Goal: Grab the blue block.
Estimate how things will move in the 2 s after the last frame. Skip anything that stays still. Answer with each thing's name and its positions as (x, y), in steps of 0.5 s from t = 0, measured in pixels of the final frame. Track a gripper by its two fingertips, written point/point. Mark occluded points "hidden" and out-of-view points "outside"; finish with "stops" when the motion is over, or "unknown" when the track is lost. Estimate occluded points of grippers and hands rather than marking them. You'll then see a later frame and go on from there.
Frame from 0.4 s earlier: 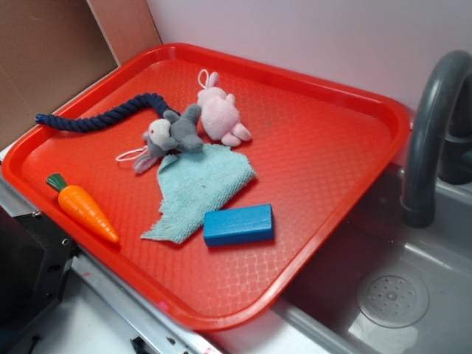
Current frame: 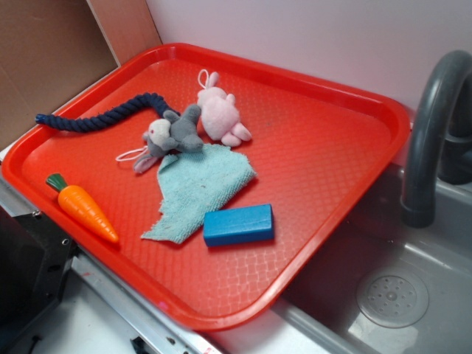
robot's right gripper: outside (44, 22)/(62, 50) (166, 84)/(177, 130) (223, 160)/(234, 211) (234, 197)/(236, 251)

